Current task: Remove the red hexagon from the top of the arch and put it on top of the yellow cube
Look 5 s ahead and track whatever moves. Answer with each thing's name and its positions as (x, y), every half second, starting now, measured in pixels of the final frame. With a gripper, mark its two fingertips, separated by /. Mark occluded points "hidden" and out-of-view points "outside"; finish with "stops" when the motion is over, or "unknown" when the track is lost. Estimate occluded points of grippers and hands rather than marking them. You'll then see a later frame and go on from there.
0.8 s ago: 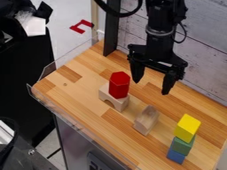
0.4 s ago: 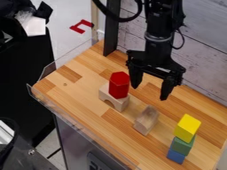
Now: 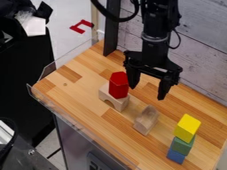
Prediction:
red hexagonal block: (119, 85) (119, 85) (119, 85) (119, 85) (119, 85) (120, 83) (124, 70) (150, 70) (170, 77) (181, 91) (192, 106)
black robot gripper: (132, 89)/(160, 100) (125, 78)/(153, 89) (118, 73)/(146, 83) (111, 78)/(139, 87) (105, 84)/(131, 91) (107, 84)/(131, 89) (111, 70)/(136, 78) (134, 70)/(162, 80) (152, 76)/(182, 87) (163, 89)/(193, 103) (173, 103)/(204, 119)

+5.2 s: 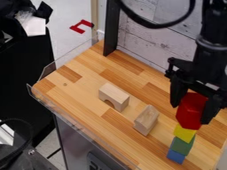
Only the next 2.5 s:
red hexagonal block: (192, 111) (192, 115) (194, 117) stops
black robot gripper: (174, 107)/(204, 124) (175, 111)/(204, 128) (176, 113)/(205, 129) (169, 97)/(201, 112) (162, 81)/(196, 96) (156, 69)/(193, 82)

